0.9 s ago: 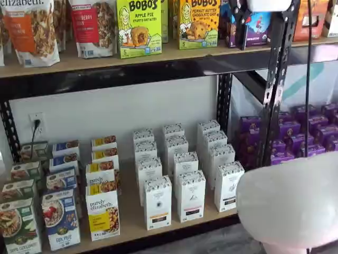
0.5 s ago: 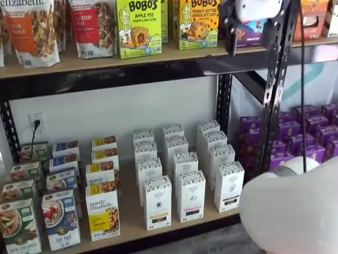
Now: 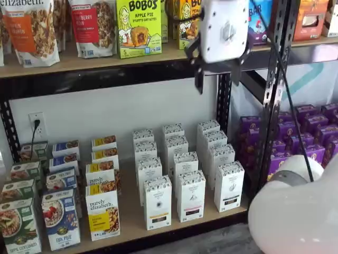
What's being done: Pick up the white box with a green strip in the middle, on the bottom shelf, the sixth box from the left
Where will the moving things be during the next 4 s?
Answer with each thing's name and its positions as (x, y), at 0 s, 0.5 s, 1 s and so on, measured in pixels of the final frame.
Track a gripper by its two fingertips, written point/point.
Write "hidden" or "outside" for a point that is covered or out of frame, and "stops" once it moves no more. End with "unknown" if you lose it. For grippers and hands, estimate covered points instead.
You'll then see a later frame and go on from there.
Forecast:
white robot gripper with black fingers: (200, 94)/(237, 85) (186, 120)/(220, 113) (190, 137)/(221, 128) (200, 146)/(229, 137) (206, 158)/(234, 150) (211, 171)/(237, 163) (213, 180)/(238, 173) (214, 188)/(239, 180) (214, 192)/(239, 185)

